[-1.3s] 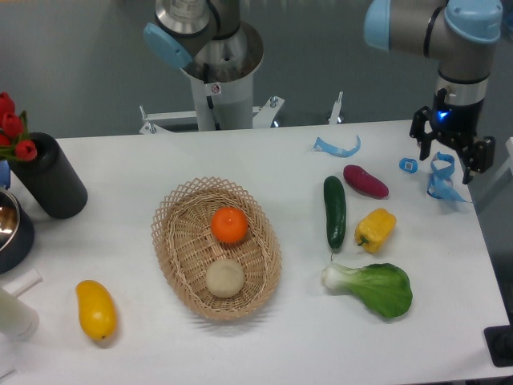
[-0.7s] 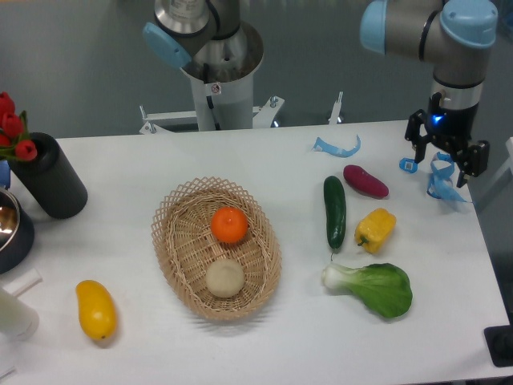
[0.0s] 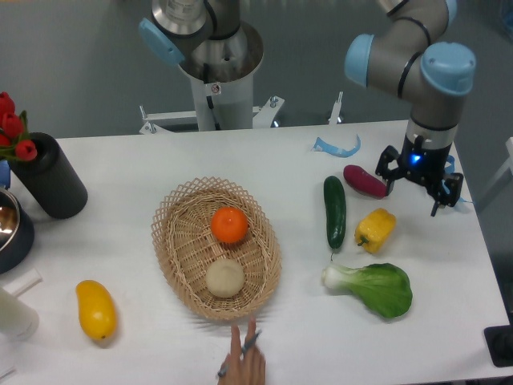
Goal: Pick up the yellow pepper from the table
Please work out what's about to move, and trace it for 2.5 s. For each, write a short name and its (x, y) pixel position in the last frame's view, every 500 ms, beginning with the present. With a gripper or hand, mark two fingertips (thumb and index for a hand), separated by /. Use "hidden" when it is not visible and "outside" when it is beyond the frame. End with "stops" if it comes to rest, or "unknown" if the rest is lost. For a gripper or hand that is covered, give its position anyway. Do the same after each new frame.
yellow pepper: (375, 229) (375, 229) (375, 229) (381, 230) (390, 231) (400, 231)
wicker basket: (216, 249) (194, 254) (161, 254) (150, 252) stops
orange: (229, 225) (212, 231) (188, 236) (180, 236) stops
round beige bun: (225, 278) (197, 284) (156, 284) (142, 280) stops
yellow mango: (96, 310) (96, 310) (92, 311) (87, 312) (84, 311) (81, 311)
human hand: (223, 367)/(235, 326) (188, 370)/(193, 325) (114, 361)/(119, 332) (71, 345)/(83, 327) (66, 342)/(80, 326) (60, 340)/(77, 324)
gripper: (434, 213)/(391, 195) (410, 226)/(370, 206) (401, 232)/(363, 211) (398, 238)/(361, 216) (389, 238)/(366, 224) (404, 237)/(389, 229)

